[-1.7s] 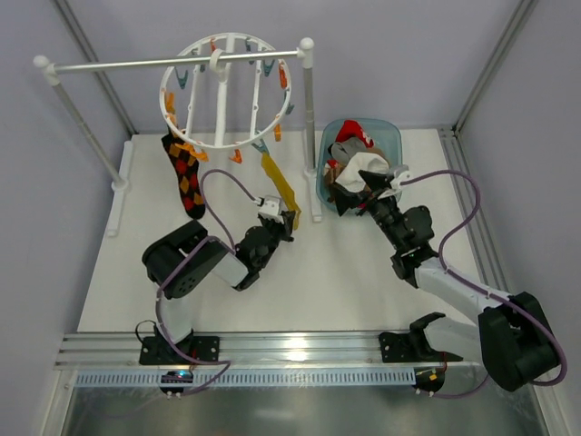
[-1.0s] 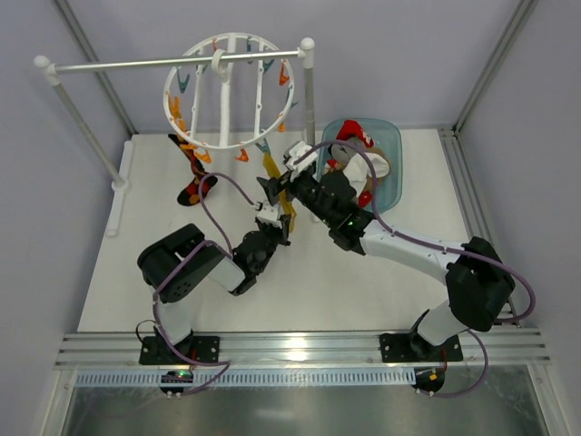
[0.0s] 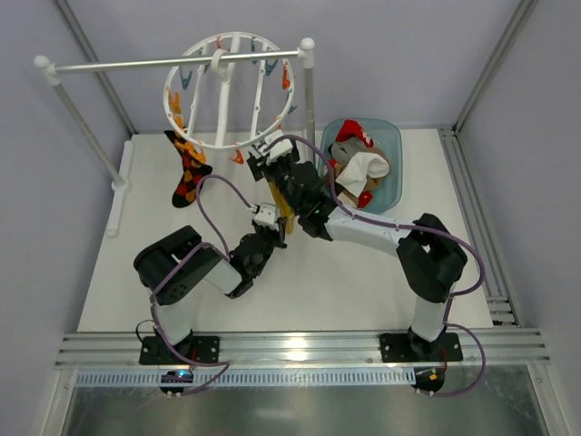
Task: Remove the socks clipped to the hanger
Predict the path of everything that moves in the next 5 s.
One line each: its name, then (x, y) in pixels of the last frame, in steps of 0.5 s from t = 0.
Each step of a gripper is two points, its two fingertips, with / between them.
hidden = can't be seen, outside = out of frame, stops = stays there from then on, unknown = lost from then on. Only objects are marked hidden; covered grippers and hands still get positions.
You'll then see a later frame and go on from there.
yellow sock: (281, 195) (279, 197) (271, 204) (285, 226) (349, 208) (370, 178) (363, 184) (363, 189) (361, 189) (360, 190) (357, 190)
black, red and orange argyle sock: (189, 169) (188, 168) (189, 171) (199, 183) (214, 190) (228, 188) (226, 188) (221, 191) (219, 191) (207, 194) (204, 195)
dark green sock: hidden hidden hidden hidden (198, 168) (205, 178) (203, 175) (199, 170) (195, 170) (191, 166) (189, 167)
round white clip hanger: (229, 91) (229, 91) (230, 93) (233, 95) (233, 90) (231, 92) (231, 92) (231, 90) (236, 99) (241, 110) (240, 113)
robot's left gripper: (287, 217)/(287, 217) (287, 217)/(287, 217) (288, 219)/(288, 219) (291, 221)/(291, 221) (350, 202)/(350, 202) (378, 168)/(378, 168) (369, 173)/(369, 173) (355, 186)/(360, 188) (356, 182)/(380, 198) (335, 197)/(361, 217) (328, 213)/(352, 233)
robot's right gripper: (250, 152)/(274, 138) (255, 146)/(259, 144) (250, 151)/(271, 140) (279, 162)/(314, 148) (387, 157)/(426, 164) (408, 167)/(442, 178) (406, 177)/(438, 187) (403, 179)/(435, 188) stops

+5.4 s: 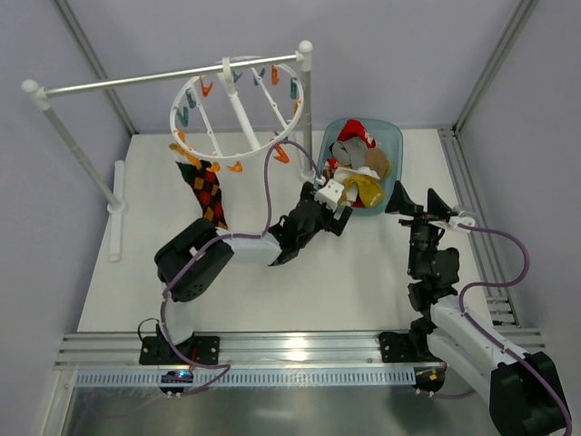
black, red and orange argyle sock: (209, 195) (207, 192) (210, 202) (210, 194) (211, 194) (221, 196) (237, 204) (268, 217) (282, 228) (282, 234) (282, 234)
dark green sock: (188, 168) (189, 161) (187, 167) (190, 168) (188, 167) (191, 169) (196, 177) (215, 196) (229, 204) (236, 201) (236, 203)
robot's left gripper: (321, 197)/(347, 213) (307, 193)/(334, 206) (255, 217)/(286, 221) (200, 211)/(228, 199) (200, 206)/(226, 195) (214, 197)/(215, 197) (245, 213)/(245, 213) (278, 230)/(278, 230) (289, 244)/(289, 244) stops
robot's right gripper: (400, 181)/(431, 188) (398, 181)/(430, 188) (397, 181)/(428, 188) (396, 181)/(428, 188) (396, 182)/(427, 188) (395, 182)/(427, 188) (379, 179)/(411, 179) (315, 197)/(342, 176) (291, 203)/(311, 176) (260, 187)/(285, 159) (237, 183)/(264, 159)

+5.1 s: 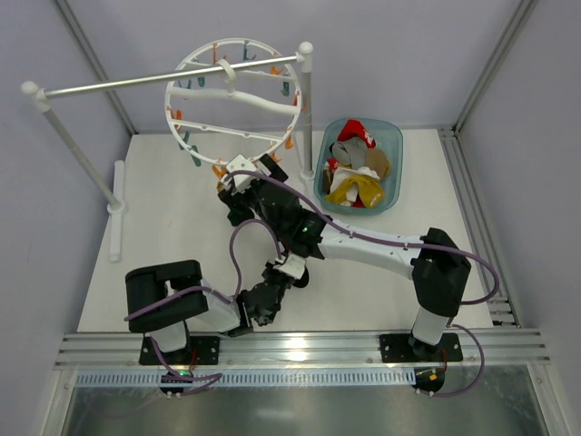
black, red and orange argyle sock: (282, 234) (282, 234) (282, 234) (282, 234) (285, 248) (293, 255) (336, 215) (371, 174) (360, 182) (356, 181) (354, 181)
dark green sock: (236, 203) (236, 203) (235, 203) (234, 203) (235, 202) (236, 200) (235, 197) (225, 194) (216, 192) (211, 190) (208, 188)
robot's left gripper: (289, 249)/(289, 249) (290, 248)/(290, 248) (290, 248)/(290, 248) (290, 248)/(290, 248) (290, 249)/(290, 249) (296, 249)/(296, 249) (341, 200)/(341, 200) (378, 161)/(378, 161) (354, 180)/(376, 195) (344, 186)/(369, 207) (251, 216)/(282, 221)
robot's right gripper: (235, 183)/(262, 160) (245, 173)/(265, 158) (241, 175)/(258, 161) (241, 181)/(258, 167) (246, 172)/(251, 168) (265, 194)/(295, 171) (362, 181)/(401, 177) (394, 192)/(432, 194) (388, 195)/(425, 196) (380, 195)/(417, 195) (377, 195)/(414, 194)

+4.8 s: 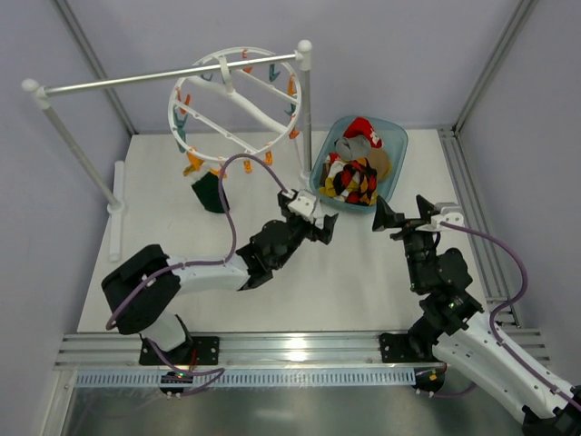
dark green sock: (208, 189) (209, 187) (216, 191) (216, 192) (245, 205) (270, 207) (278, 208) (280, 209) (282, 213) (285, 217) (290, 223)
robot's left gripper: (307, 197)/(337, 213) (218, 211)/(249, 206) (196, 204)/(224, 192) (216, 195)/(216, 195) (248, 215)/(249, 215) (282, 219)/(282, 219) (285, 220)/(285, 220) (285, 221)/(285, 221) (286, 222)/(286, 222) (289, 226)/(289, 226) (289, 227)/(289, 227)
robot's right gripper: (379, 195)/(416, 194) (376, 195)/(413, 193) (375, 195)/(412, 193) (374, 196)/(410, 193) (353, 193)/(389, 186) (297, 197)/(329, 178) (260, 179)/(288, 156) (246, 183)/(268, 162) (244, 183)/(261, 166) (254, 170)/(257, 167) (262, 186)/(289, 164)

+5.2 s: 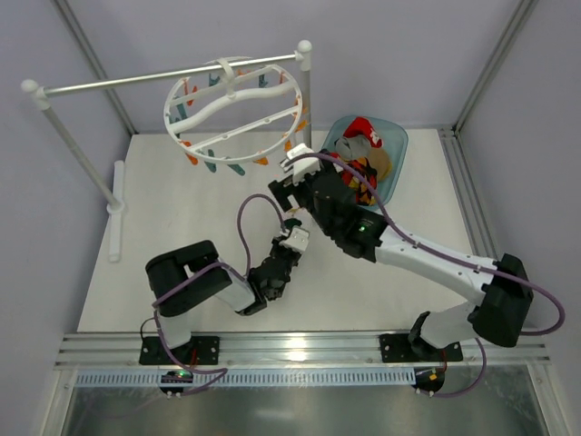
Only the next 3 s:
dark green sock: (293, 225) (349, 216) (377, 144) (367, 167) (359, 172) (355, 170) (355, 170)
robot's left gripper: (295, 229)/(295, 229) (347, 216)/(347, 216) (381, 141)/(381, 141) (363, 176)/(374, 181) (362, 185)/(386, 205) (264, 193)/(301, 198) (170, 225)/(202, 211)
robot's right gripper: (280, 182)/(313, 161) (365, 164)/(404, 161) (404, 170)/(442, 178) (415, 177)/(451, 187) (406, 177)/(441, 185) (386, 183)/(422, 187) (373, 185)/(407, 187)

